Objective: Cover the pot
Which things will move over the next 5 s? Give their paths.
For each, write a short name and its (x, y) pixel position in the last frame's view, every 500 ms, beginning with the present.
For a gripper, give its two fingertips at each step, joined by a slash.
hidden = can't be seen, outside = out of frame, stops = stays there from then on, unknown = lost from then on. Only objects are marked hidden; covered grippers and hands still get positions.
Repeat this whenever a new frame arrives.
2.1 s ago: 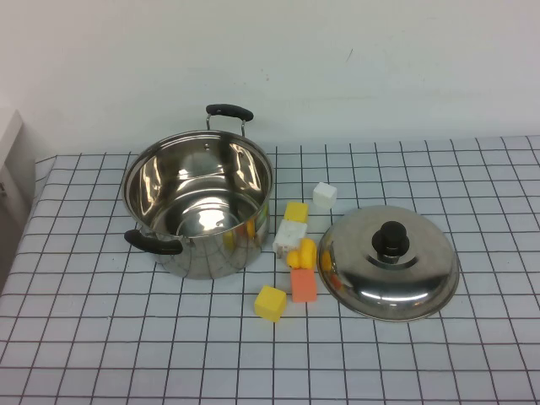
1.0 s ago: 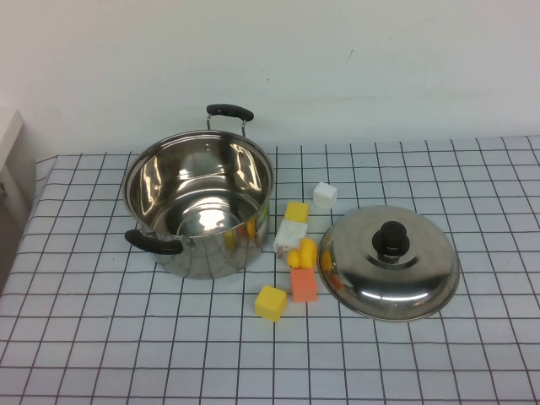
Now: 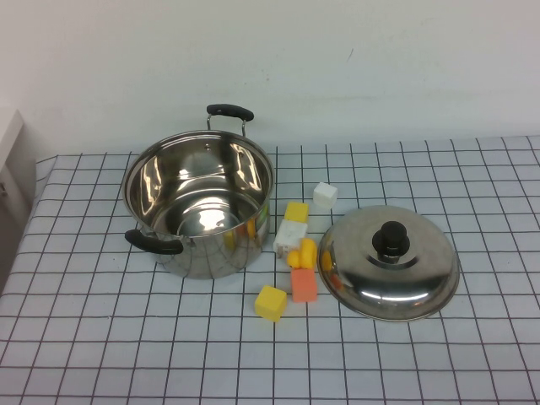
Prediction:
robot's right gripper: outside outside outside outside (510, 142)/(510, 142) (464, 103)/(464, 103) (434, 143)/(434, 143) (439, 111)/(439, 111) (431, 109)/(456, 105) (404, 172)/(439, 164) (399, 193)/(429, 192)

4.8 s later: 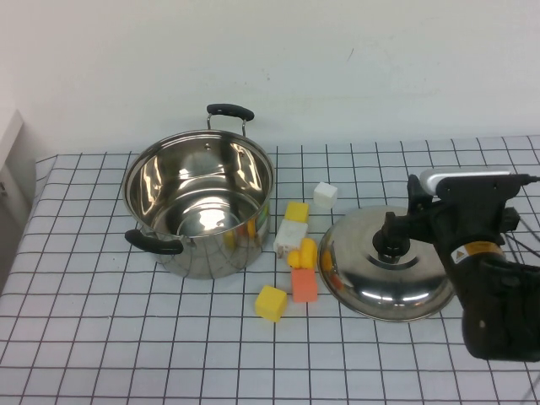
steel pot lid with black knob: (389, 262) (389, 262) (389, 262) (389, 262) (404, 227) (361, 169) (258, 133) (203, 163) (198, 180) (196, 168) (198, 177)
robot's right gripper: (412, 181)/(444, 179) (382, 212)/(410, 209) (382, 229)/(410, 226) (376, 232)/(402, 230) (390, 220)/(413, 213) (370, 111)/(398, 101) (225, 90)/(250, 81) (180, 130)/(202, 120) (178, 146)/(199, 135) (172, 124)/(193, 112) (177, 141)/(197, 130)

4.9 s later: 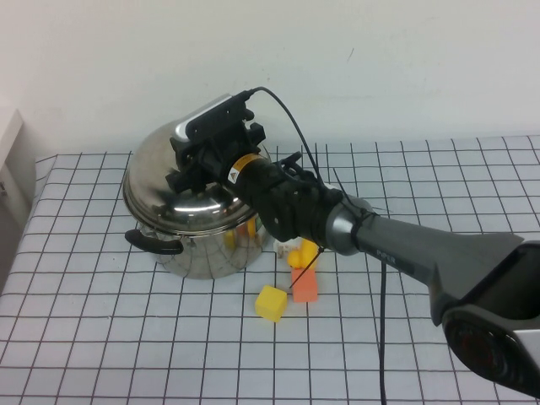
robot's right gripper: (176, 141)/(197, 129) (178, 144)/(198, 132) (179, 146)/(199, 135) (176, 145)/(203, 132) (175, 56)/(192, 48) (266, 54)/(266, 54) (474, 189)/(474, 189) outside outside outside outside

